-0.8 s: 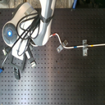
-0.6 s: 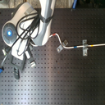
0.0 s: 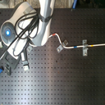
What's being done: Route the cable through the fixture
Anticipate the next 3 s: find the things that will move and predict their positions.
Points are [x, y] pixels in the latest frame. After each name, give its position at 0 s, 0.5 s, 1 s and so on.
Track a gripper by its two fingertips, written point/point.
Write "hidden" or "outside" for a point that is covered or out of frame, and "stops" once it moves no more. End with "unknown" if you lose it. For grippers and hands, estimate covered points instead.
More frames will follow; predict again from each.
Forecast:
robot's right gripper: [29, 43]/[30, 42] [29, 43]/[30, 42] [31, 42]/[32, 41] [31, 40]/[32, 40] [31, 41]/[32, 41] [31, 40]/[32, 39] [31, 39]/[32, 39]

